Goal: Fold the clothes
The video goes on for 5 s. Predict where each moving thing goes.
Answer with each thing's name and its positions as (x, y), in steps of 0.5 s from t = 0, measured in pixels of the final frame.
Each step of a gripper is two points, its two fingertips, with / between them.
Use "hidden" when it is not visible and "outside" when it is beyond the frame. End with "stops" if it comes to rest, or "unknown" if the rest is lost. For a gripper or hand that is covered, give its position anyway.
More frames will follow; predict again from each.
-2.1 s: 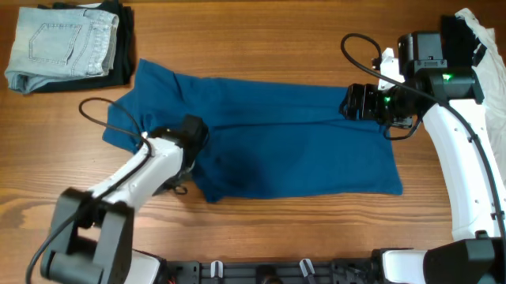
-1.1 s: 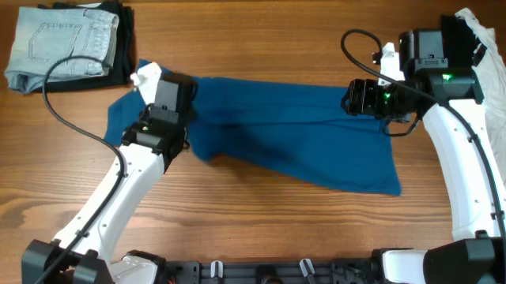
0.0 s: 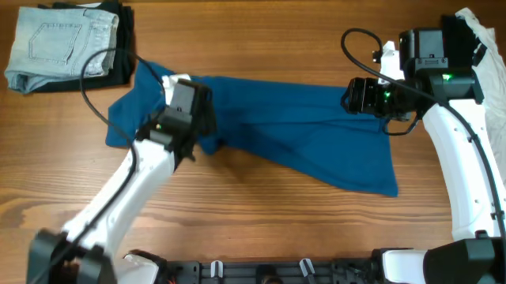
blue polo shirt: (259, 122) (259, 123) (259, 124) (257, 124) (254, 124) (254, 124) (251, 127) (242, 136) (233, 145) stops
robot's left gripper: (167, 119)/(205, 115) (186, 152)/(217, 153) (205, 141)/(212, 141) (199, 145)/(200, 145) (202, 138)/(202, 138) (201, 140)/(201, 139) (201, 140)/(201, 140) (209, 169)/(209, 169) (205, 208)/(206, 208) (197, 139)/(197, 139) (180, 130)/(180, 130)
robot's right gripper: (343, 101)/(375, 106) (343, 97)/(375, 102) (343, 95)/(375, 100) (345, 129)/(376, 137) (348, 184)/(378, 199) (354, 178)/(378, 193) (355, 185)/(358, 186) (368, 154)/(368, 154) (377, 155)/(377, 155) (371, 142)/(371, 142) (362, 142)/(362, 142)

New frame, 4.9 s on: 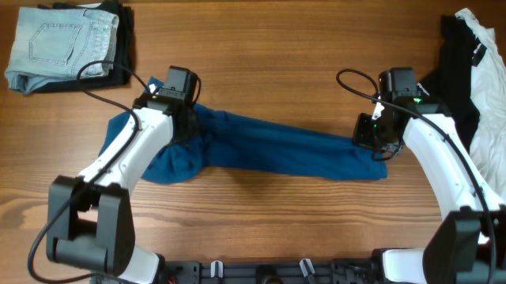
blue polo shirt: (231, 144) (231, 143) (232, 143) (232, 141) (232, 140) (232, 140) (233, 140) (238, 140) (243, 140) stops
robot's left gripper: (181, 131)/(181, 131) (180, 119)/(191, 116) (151, 142)/(191, 133) (168, 160)/(207, 158) (173, 178)/(200, 177) (174, 176)/(177, 176) (172, 142)/(172, 142) (145, 125)/(145, 125) (133, 134)/(170, 126) stops
robot's right gripper: (363, 142)/(363, 142) (368, 137)/(368, 137) (356, 132)/(384, 142) (356, 129)/(385, 140) (355, 129)/(385, 139) (355, 127)/(385, 138) (356, 126)/(385, 136) (356, 125)/(384, 136) (351, 135)/(386, 147) (362, 152)/(395, 166) (363, 150)/(384, 160)

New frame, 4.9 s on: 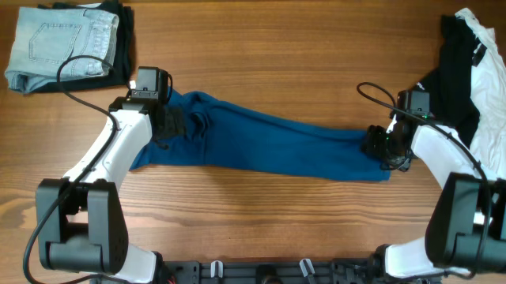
blue polo shirt: (246, 140) (249, 136) (267, 128) (255, 128) (240, 129) (240, 129) (240, 129) (240, 129) (239, 130) (233, 130) (210, 127)
robot's left gripper: (137, 133)/(174, 125) (137, 134)/(174, 126) (117, 130)/(155, 118) (106, 126)/(143, 110) (107, 125)/(145, 109) (114, 129)/(151, 113) (129, 134)/(164, 127) (145, 133)/(176, 129) (164, 133)/(164, 133) (144, 133)/(144, 133) (119, 114)/(119, 114)
robot's right gripper: (363, 148)/(387, 160) (372, 145)/(373, 146) (413, 109)/(414, 110) (356, 97)/(356, 97) (284, 113)/(291, 112) (260, 103)/(283, 97) (276, 103)/(301, 97) (277, 104)/(302, 98) (277, 106)/(303, 100) (291, 119)/(294, 119) (296, 116)/(296, 116)

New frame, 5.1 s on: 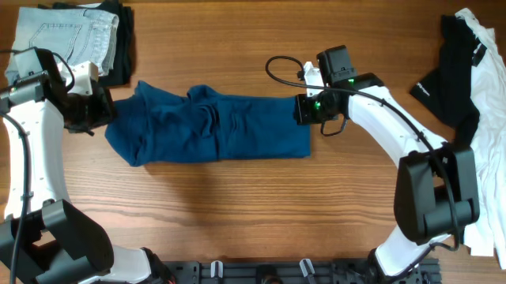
blue polo shirt: (205, 126) (217, 124) (233, 125) (249, 127) (258, 127) (254, 126) stops
robot's left gripper: (117, 112)/(117, 112) (175, 97)/(175, 97) (285, 108)/(285, 108) (288, 102)/(288, 102) (313, 99)/(316, 101) (280, 79)/(313, 90) (168, 61)/(205, 56) (157, 75)/(195, 67) (161, 85)/(198, 76) stops
robot's right gripper: (294, 116)/(295, 116) (290, 127)/(290, 127) (289, 125)/(289, 125) (327, 81)/(327, 81) (367, 64)/(367, 64) (367, 65)/(367, 65) (297, 101)/(311, 100) (285, 123)/(304, 122) (277, 126)/(295, 128) stops

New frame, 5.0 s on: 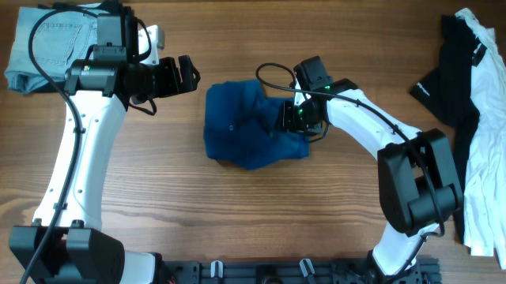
blue polo shirt: (253, 125) (253, 125) (253, 125) (253, 125) (253, 125) (253, 125) (253, 125) (256, 121) (272, 108) (275, 107) (281, 98)
robot's right gripper: (277, 126)/(292, 129) (281, 115)/(288, 116) (291, 110)/(291, 110) (308, 93)/(309, 93) (293, 110)/(306, 108) (284, 121)/(294, 117) (289, 118)/(289, 118) (290, 97)/(290, 97) (307, 80)/(307, 80) (302, 83)/(305, 83) (322, 58)/(322, 58)

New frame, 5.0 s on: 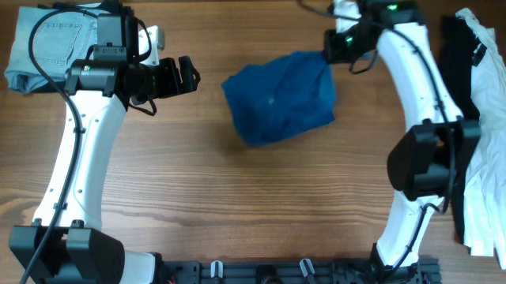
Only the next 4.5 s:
blue polo shirt: (281, 98) (287, 98) (287, 98) (279, 100) (249, 109) (249, 109) (238, 111) (210, 108) (185, 99) (176, 95)
robot's left gripper: (161, 85)/(198, 77) (161, 85)/(198, 77) (157, 86)/(195, 77) (157, 103)/(194, 94) (154, 106)/(192, 97) (196, 100)/(229, 97) (228, 123)/(258, 134) (170, 110)/(203, 123) (182, 77)/(217, 95) (211, 92)/(247, 92)
robot's right gripper: (326, 55)/(326, 55) (326, 79)/(341, 80) (318, 73)/(349, 77) (293, 98)/(321, 104) (248, 107)/(277, 111) (345, 39)/(373, 57) (344, 46)/(372, 62) stops

